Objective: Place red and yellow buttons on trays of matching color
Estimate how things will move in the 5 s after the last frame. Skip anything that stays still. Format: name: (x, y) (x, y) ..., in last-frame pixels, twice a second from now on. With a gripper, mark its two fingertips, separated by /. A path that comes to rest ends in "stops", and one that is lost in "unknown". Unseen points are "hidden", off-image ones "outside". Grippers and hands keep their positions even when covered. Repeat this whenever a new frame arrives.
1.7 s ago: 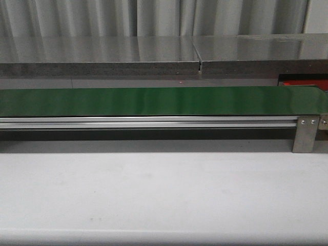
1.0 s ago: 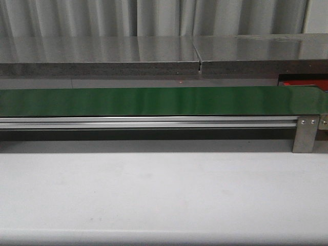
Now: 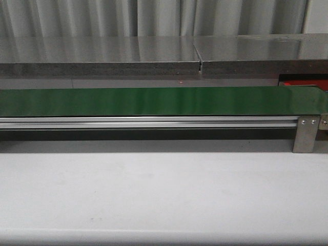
red push button: hidden hidden hidden hidden hidden (1, 96) (5, 85) (12, 83) (25, 83) (40, 82) (55, 82)

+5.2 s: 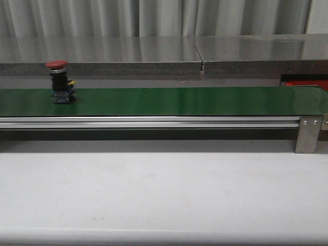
red push button: (60, 82) (75, 82) (89, 82) (105, 82) (119, 82) (134, 82) (149, 82) (163, 81) (178, 81) (193, 81) (208, 81)
yellow push button: hidden hidden hidden hidden hidden hidden (5, 86) (12, 85) (24, 85) (38, 84) (53, 84)
robot's right gripper: outside outside outside outside outside outside outside outside outside (291, 13)/(320, 20) (223, 58)/(247, 60)

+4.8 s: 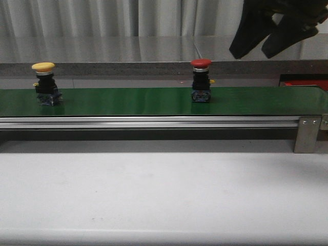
red push button: (201, 81) (217, 81) (251, 60) (286, 30) hidden hidden hidden hidden hidden hidden hidden
yellow push button: (47, 84) (63, 84) (79, 84) (95, 84) (110, 84) (125, 84) (139, 84) (153, 83) (168, 83) (186, 83) (202, 83)
robot's right gripper: (237, 47)/(263, 51) (214, 62)/(236, 64) (216, 70)/(229, 71) (324, 5)/outside outside outside outside outside outside outside (290, 60)/(315, 60)

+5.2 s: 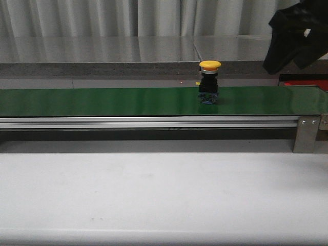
yellow push button: (209, 83) (223, 83) (232, 83) hidden hidden hidden hidden hidden hidden hidden hidden
robot's right gripper: (272, 64)/(297, 63) (242, 75)/(269, 74) (223, 74)/(247, 75) (248, 68)/(264, 71) outside outside outside outside outside outside outside

